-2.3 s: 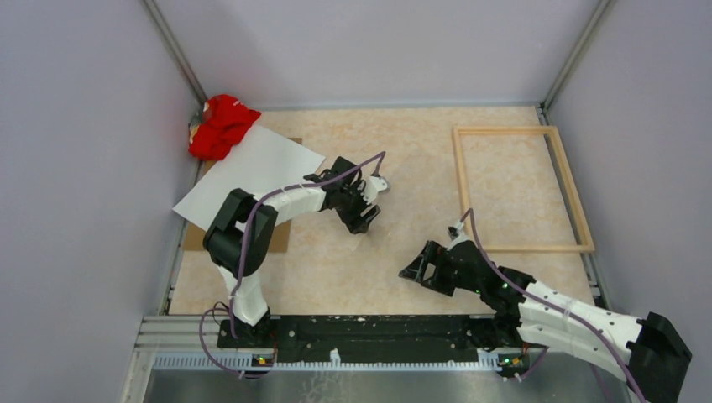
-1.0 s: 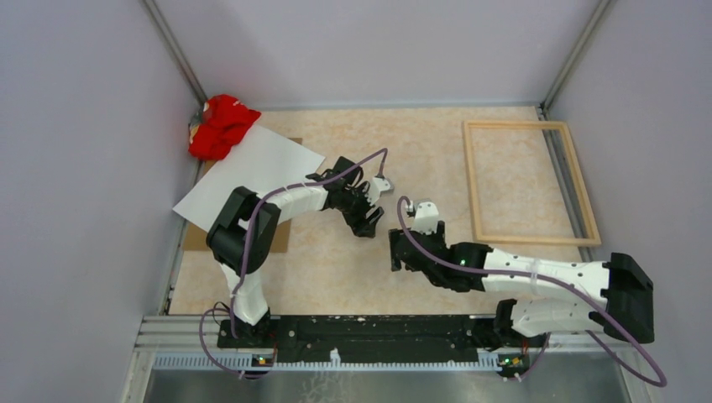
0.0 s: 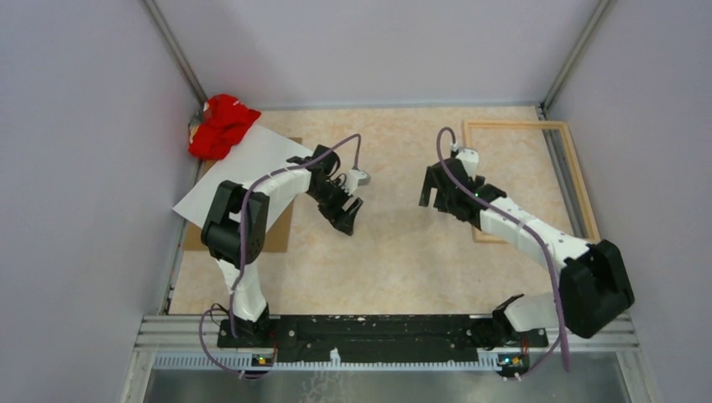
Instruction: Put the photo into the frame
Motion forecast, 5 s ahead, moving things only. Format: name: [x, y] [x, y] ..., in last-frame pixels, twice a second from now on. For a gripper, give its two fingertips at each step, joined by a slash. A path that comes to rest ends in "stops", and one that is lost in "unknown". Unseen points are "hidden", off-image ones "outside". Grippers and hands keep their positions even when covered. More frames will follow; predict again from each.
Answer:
robot's left gripper: [340, 221]/[352, 234] [326, 207]/[342, 220] [324, 207]/[340, 220] [322, 203]/[339, 216] [315, 191]/[334, 207] [318, 188]/[337, 204] [315, 189]/[334, 205] [307, 187]/[325, 204] [304, 188]/[322, 205] [307, 184]/[325, 202] [309, 184]/[327, 202]
robot's right gripper: [429, 197]/[461, 203] [418, 149]/[447, 154] [423, 146]/[450, 148] [427, 157]/[453, 162] [414, 158]/[441, 165] [434, 145]/[459, 152] [434, 165]/[460, 174] [432, 173]/[458, 183] [431, 173]/[457, 183] [434, 181]/[462, 190] [432, 185]/[459, 194]

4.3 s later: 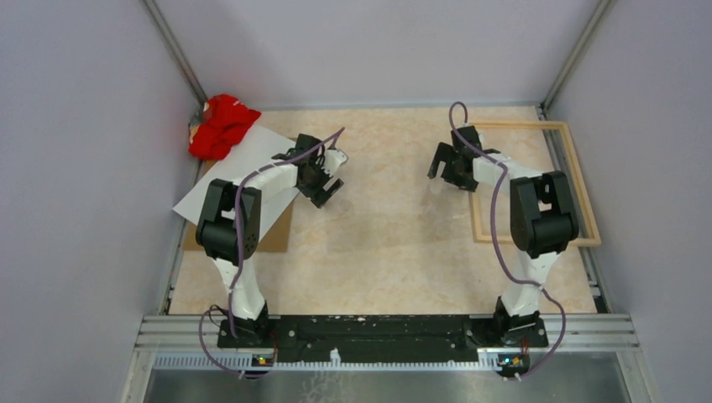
clear plastic pane: [396, 203] [396, 203] [397, 203] [403, 207] [409, 210] [415, 214] [420, 217] [426, 218] [441, 220] [448, 220] [455, 220]
robot's left gripper: [306, 186]/[324, 204] [308, 184]/[325, 202] [312, 184]/[326, 200] [321, 184]/[333, 198] [338, 190]/[349, 203] [363, 192]/[373, 206] [381, 193]/[390, 207] [386, 195]/[395, 209] [403, 201]/[411, 215] [406, 202]/[415, 215] [409, 202]/[418, 215]
robot's right gripper: [432, 177]/[459, 187] [435, 182]/[463, 190] [432, 186]/[458, 197] [416, 185]/[433, 202] [419, 188]/[428, 210] [430, 178]/[437, 198] [441, 182]/[448, 203] [449, 183]/[460, 205] [461, 186]/[474, 208] [469, 185]/[485, 207] [485, 189]/[503, 213]

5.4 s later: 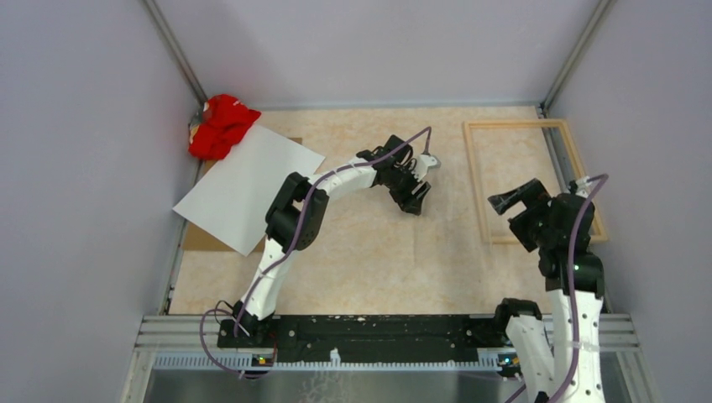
clear plastic pane: [458, 220] [458, 220] [458, 220] [459, 219] [460, 218] [462, 215] [465, 210] [491, 177] [520, 149] [546, 160] [549, 175]
robot's left gripper: [411, 202]/[420, 215] [411, 202]/[420, 215] [411, 202]/[420, 215] [411, 202]/[420, 215] [411, 203]/[419, 215] [411, 203]/[419, 216] [405, 201]/[416, 218] [325, 167]/[343, 177] [389, 169]/[407, 181] [444, 176]/[459, 192] [491, 184]/[496, 212]
robot's right gripper: [493, 198]/[513, 223] [465, 249]/[480, 279] [480, 235]/[481, 266] [480, 224]/[479, 248] [483, 223]/[482, 234] [483, 223]/[481, 230] [482, 217]/[482, 217] [491, 159]/[491, 160] [537, 95]/[537, 95] [587, 133]/[588, 133] [596, 149]/[596, 149]

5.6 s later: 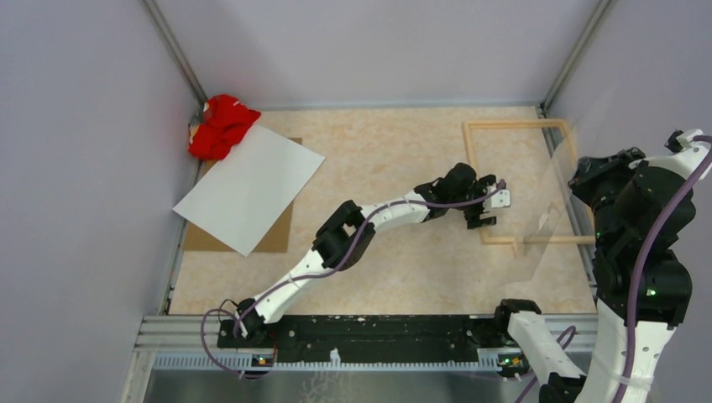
wooden picture frame: [533, 180] [490, 188] [423, 190] [417, 187] [418, 187] [411, 195] [402, 204] [402, 205] [398, 210] [388, 214] [388, 213]
clear plastic pane: [552, 191] [545, 189] [510, 176] [495, 170] [496, 171] [479, 166] [457, 158] [447, 154] [448, 155] [439, 156] [420, 155]
robot's left gripper: [492, 196]/[492, 223] [433, 187]/[440, 206] [368, 199]/[380, 215] [376, 136]/[393, 156] [362, 153]/[376, 168] [350, 180]/[356, 182] [336, 212]/[346, 212] [340, 181]/[361, 186] [358, 170]/[365, 172] [343, 184]/[343, 184] [335, 190]/[344, 187]
robot's right gripper: [586, 157]/[587, 158] [570, 147]/[570, 148] [524, 131]/[525, 132] [515, 125]/[516, 125] [520, 124]/[521, 124] [512, 118]/[512, 118] [478, 106]/[478, 106] [470, 93]/[470, 93] [470, 101]/[471, 101] [466, 102]/[466, 102] [434, 97]/[435, 97]

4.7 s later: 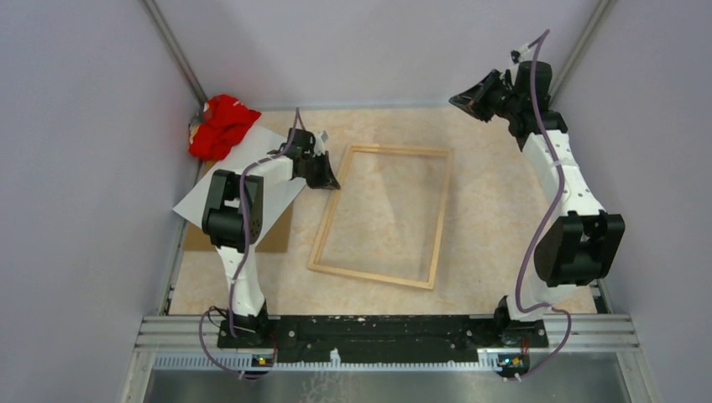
clear plastic pane: [429, 156] [413, 154] [404, 154] [398, 180] [395, 198] [394, 209] stops
robot's left gripper: [338, 188]/[338, 188] [331, 190]/[351, 183] [290, 164]/[306, 157] [282, 182]/[298, 178] [308, 198]/[322, 198] [319, 209]/[329, 210] [320, 210]/[329, 211] [324, 212]/[331, 213] [326, 212]/[332, 213] stops
robot's right gripper: [451, 100]/[451, 100] [425, 98]/[425, 98] [419, 87]/[419, 87] [421, 138]/[421, 138] [430, 163]/[431, 167] [423, 173]/[429, 185] [438, 202]/[456, 214] [445, 247]/[464, 258] [444, 251]/[455, 258] [440, 238]/[444, 241] [430, 230]/[441, 240]

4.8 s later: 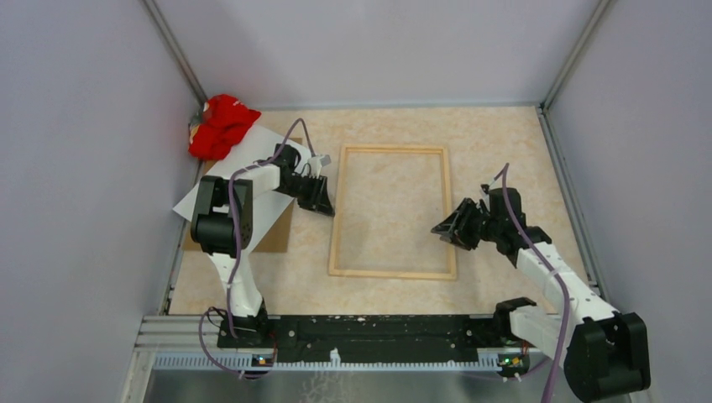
clear plastic pane: [393, 207] [393, 207] [391, 204] [389, 195] [385, 182] [380, 176] [378, 176] [383, 188] [390, 203] [393, 208] [394, 210]
robot's left gripper: [330, 213]/[335, 214] [330, 217]/[335, 218] [328, 215]/[339, 219] [321, 185]/[334, 197] [340, 167]/[349, 194] [348, 185]/[353, 220] [338, 174]/[345, 207] [341, 190]/[342, 192] [340, 203]/[340, 203] [343, 215]/[343, 215] [342, 222]/[342, 222]
robot's right gripper: [433, 230]/[441, 237] [428, 233]/[433, 238] [428, 222]/[428, 222] [425, 197]/[425, 198] [409, 168]/[410, 168] [394, 153]/[394, 153] [387, 151]/[387, 151] [386, 157]/[390, 164] [411, 183]/[422, 205] [423, 198]/[434, 224] [422, 187]/[431, 214]

